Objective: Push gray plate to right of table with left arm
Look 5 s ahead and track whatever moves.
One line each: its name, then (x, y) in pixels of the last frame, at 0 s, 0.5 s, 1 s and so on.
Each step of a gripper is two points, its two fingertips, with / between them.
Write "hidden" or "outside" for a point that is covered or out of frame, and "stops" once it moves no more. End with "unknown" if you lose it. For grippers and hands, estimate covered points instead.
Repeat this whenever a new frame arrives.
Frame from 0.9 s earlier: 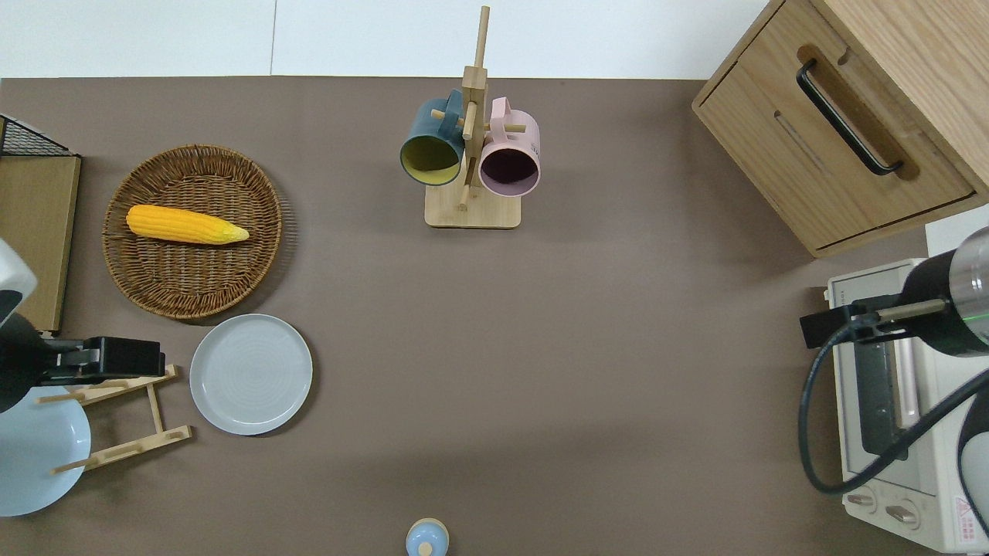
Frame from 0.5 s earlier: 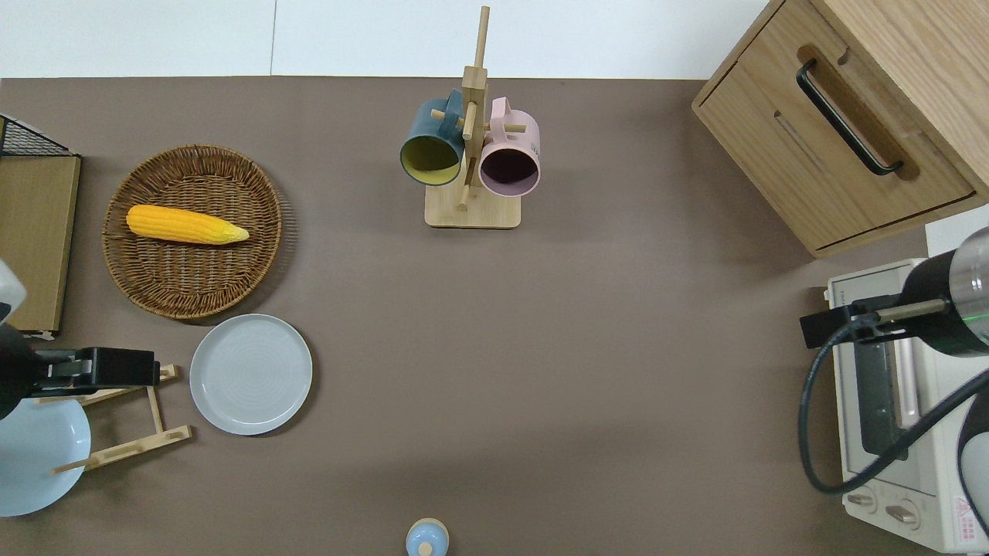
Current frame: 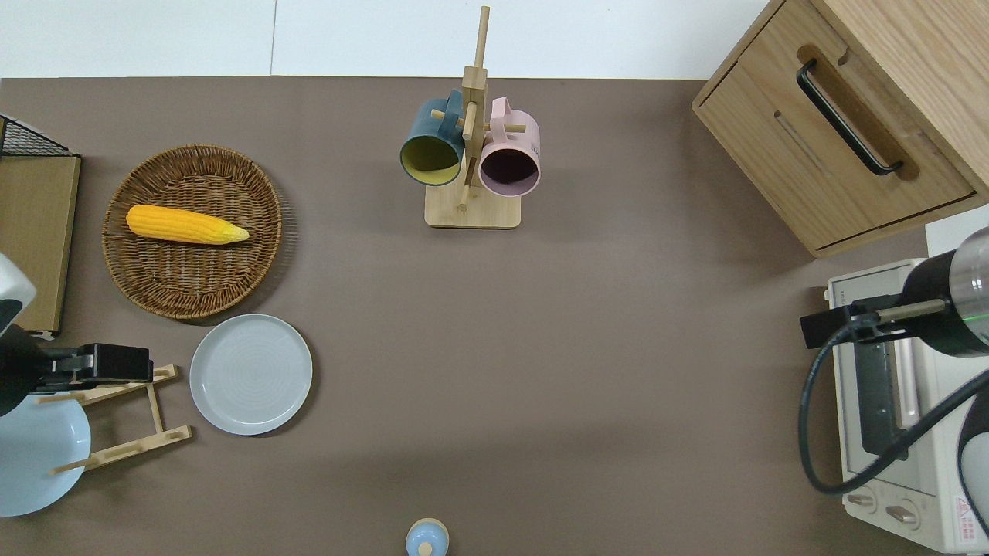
gray plate: (250, 374) (250, 374) (250, 374) (250, 374) (250, 374) (250, 374) (250, 374) (250, 374) (252, 374) (266, 375) (311, 378)
left gripper: (151, 363)/(151, 374) (154, 357)/(154, 368) (165, 352)/(165, 363) (177, 348)/(177, 359) (189, 347)/(189, 358) (202, 357)/(202, 368) (215, 367)/(215, 378) (225, 374)/(225, 385) (226, 373)/(226, 385) (227, 371)/(227, 384) (274, 370)/(274, 382)

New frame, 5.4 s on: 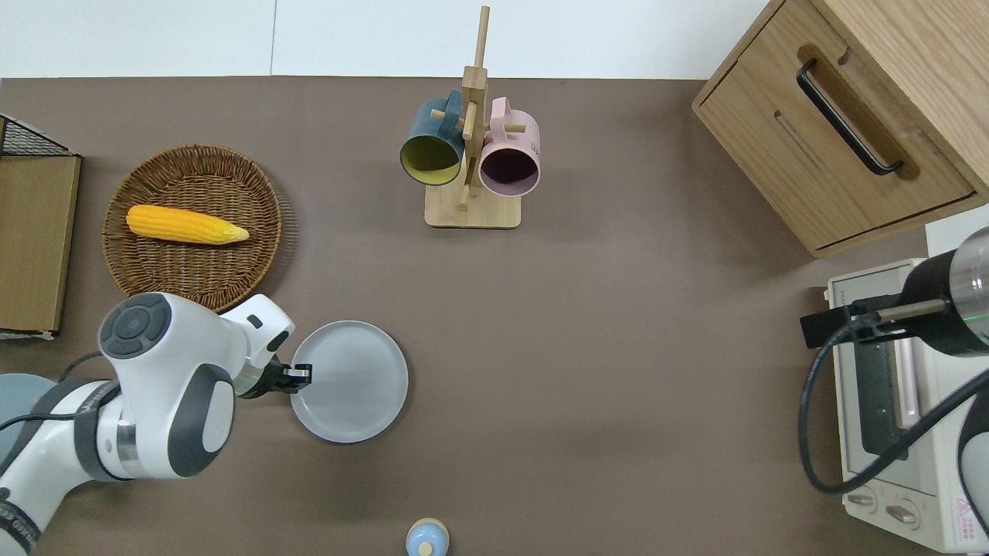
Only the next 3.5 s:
gray plate: (348, 381) (430, 394) (511, 406) (552, 408) (586, 409) (604, 409) stops
left gripper: (311, 369)/(311, 380) (398, 387)/(398, 397) (484, 404)/(484, 415) (527, 406)/(527, 417) (562, 406)/(562, 417) (527, 382)/(527, 392) (333, 346)/(333, 356) (198, 341)/(198, 352)

